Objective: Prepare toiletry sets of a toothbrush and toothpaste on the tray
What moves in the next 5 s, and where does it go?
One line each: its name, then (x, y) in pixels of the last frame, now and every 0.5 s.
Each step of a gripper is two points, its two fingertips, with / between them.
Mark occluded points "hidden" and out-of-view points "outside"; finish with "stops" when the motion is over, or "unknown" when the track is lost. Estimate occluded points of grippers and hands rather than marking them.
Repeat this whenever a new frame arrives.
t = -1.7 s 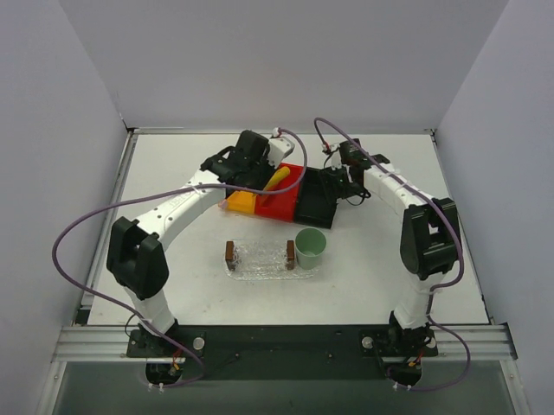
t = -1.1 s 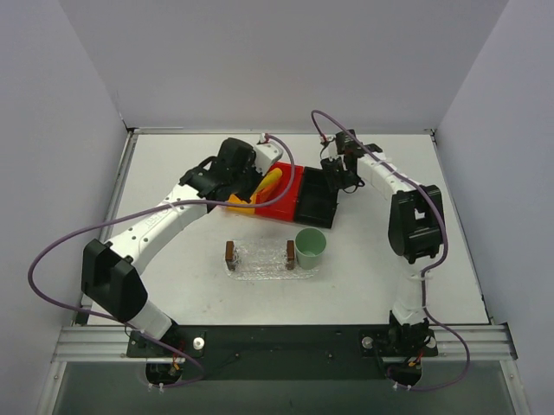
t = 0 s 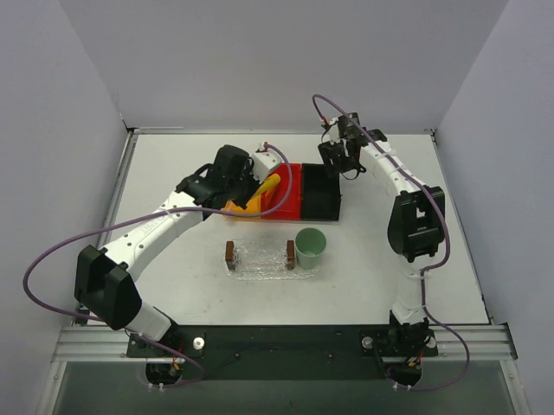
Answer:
yellow toothpaste tube: (265, 188) (268, 197) (272, 207) (267, 215) (265, 218) (263, 204) (264, 185) (264, 168) (262, 173) (262, 179) (263, 180)
robot's left gripper: (250, 192)/(252, 193) (252, 188)/(253, 189) (252, 207)/(253, 209) (252, 214)/(253, 216) (251, 218)/(252, 220) (228, 176)/(240, 195) (232, 159)/(247, 174) (247, 162)/(257, 176) (252, 167)/(257, 184) (253, 170)/(255, 178) (254, 177)/(254, 177)
robot's right gripper: (329, 176)/(346, 169) (318, 172)/(335, 155) (298, 216)/(305, 190) (283, 230)/(286, 206) (283, 225)/(284, 214) (284, 218)/(288, 209) (284, 193)/(290, 185) (278, 193)/(282, 186) (277, 200)/(280, 193) (277, 204)/(279, 197) (276, 207)/(278, 200)

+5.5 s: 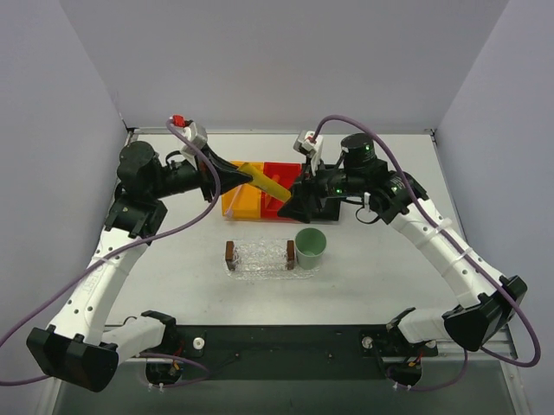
yellow toothpaste tube: (264, 182) (252, 202) (242, 226) (239, 239) (242, 241) (243, 244) stops
robot's left gripper: (251, 174)/(251, 174) (227, 205)/(227, 205) (227, 225)/(227, 225) (239, 235)/(239, 235) (240, 234)/(240, 234) (242, 237)/(242, 237) (243, 240)/(243, 240) (243, 240)/(243, 240) (242, 238)/(244, 242) (236, 229)/(244, 248) (228, 204)/(241, 227)
robot's right gripper: (278, 212)/(287, 192) (295, 214)/(308, 191) (310, 221)/(324, 200) (321, 216)/(336, 198) (321, 217)/(336, 199) (321, 217)/(336, 199) (321, 217)/(336, 199) (322, 217)/(337, 200) (322, 218)/(337, 200) (321, 218)/(336, 201) (316, 201)/(332, 186)

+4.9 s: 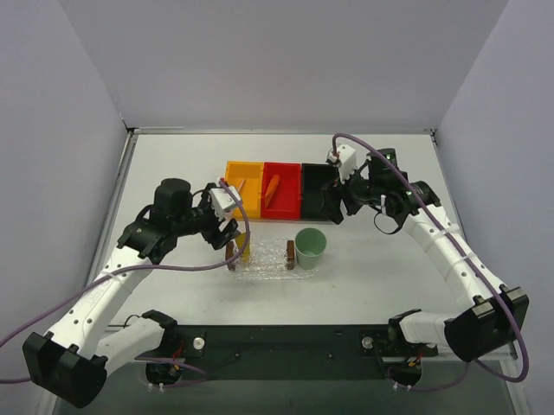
orange toothpaste tube: (272, 190) (272, 190) (272, 190) (272, 190) (272, 190) (272, 190) (271, 191) (272, 189) (276, 180) (281, 171) (287, 179)
robot's left gripper: (228, 210)/(241, 232) (234, 179)/(249, 201) (259, 156)/(273, 174) (274, 174)/(286, 189) (269, 184)/(280, 199) (269, 186)/(279, 201) (270, 191)/(279, 206) (270, 195)/(273, 201) (267, 186)/(270, 192) (268, 169)/(272, 176) (277, 186)/(280, 193)
robot's right gripper: (320, 212)/(335, 195) (304, 188)/(321, 176) (328, 185)/(349, 176) (365, 193)/(388, 189) (369, 196)/(392, 193) (369, 197)/(391, 195) (368, 198)/(389, 195) (369, 199)/(390, 197) (367, 199)/(388, 197) (354, 193)/(372, 188) (314, 189)/(323, 181)

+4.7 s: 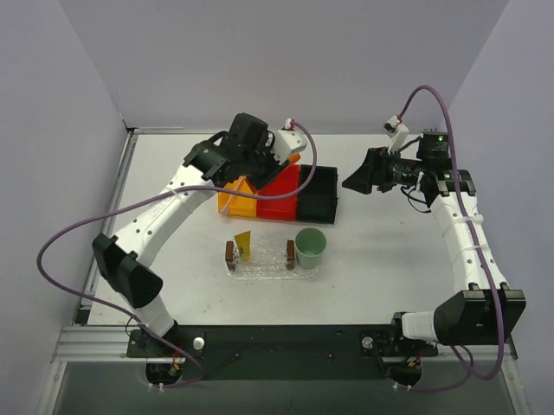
orange toothpaste tube: (282, 168) (290, 186) (292, 193) (292, 193) (295, 179) (306, 135) (300, 134) (291, 148) (290, 153) (288, 163) (260, 184)
robot's left gripper: (270, 173)/(274, 180) (281, 196)/(284, 203) (285, 199)/(288, 206) (281, 196)/(286, 211) (249, 153)/(267, 178) (269, 150)/(280, 164) (278, 146)/(283, 160) (281, 149)/(283, 155) (282, 154)/(282, 154) (270, 163)/(270, 163) (242, 182)/(242, 182)
robot's right gripper: (342, 184)/(357, 179) (303, 192)/(311, 183) (295, 196)/(300, 189) (296, 197)/(298, 194) (316, 172)/(319, 168) (325, 133)/(327, 131) (317, 139)/(319, 137) (310, 148)/(312, 146) (310, 156)/(312, 153) (315, 170)/(324, 161) (331, 177)/(343, 168)

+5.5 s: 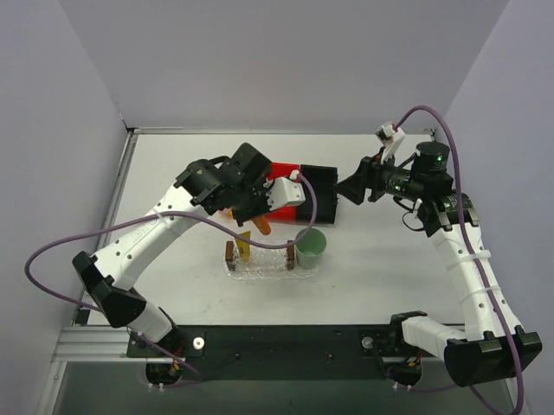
orange toothpaste tube: (258, 220) (262, 233) (260, 239) (261, 239) (261, 240) (260, 241) (260, 243) stops
robot's left gripper: (254, 215)/(254, 215) (260, 227)/(260, 227) (258, 232)/(258, 232) (259, 233)/(259, 233) (259, 234)/(259, 234) (258, 235)/(258, 235) (257, 236)/(257, 236) (259, 239)/(259, 239) (260, 241)/(260, 241) (260, 241)/(260, 241) (258, 236)/(261, 242)
robot's right gripper: (334, 187)/(347, 179) (337, 194)/(349, 187) (338, 196)/(351, 189) stops

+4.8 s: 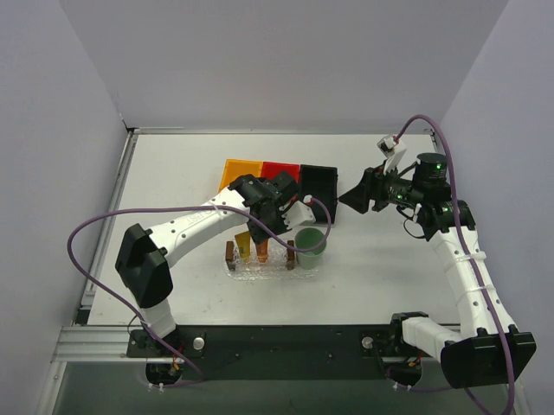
pink toothbrush: hidden hidden (232, 197) (232, 197) (232, 197) (232, 197) (232, 197) (230, 196) (233, 190) (236, 177) (250, 186)
robot's left gripper: (259, 239)/(260, 242) (260, 230)/(263, 238) (252, 198)/(260, 213) (222, 173)/(232, 185) (232, 186)/(241, 196) (235, 191)/(244, 200) (232, 188)/(240, 196) (231, 193)/(238, 200) (234, 191)/(235, 193) (237, 177)/(239, 179) (263, 177)/(265, 179)
robot's right gripper: (341, 197)/(353, 191) (340, 198)/(352, 191) (341, 198)/(353, 191) (340, 198)/(352, 192) (340, 199)/(352, 193) (340, 199)/(352, 193) (341, 199)/(352, 194) (341, 199)/(352, 194) (341, 200)/(352, 194) (341, 199)/(352, 194) (318, 195)/(328, 181)

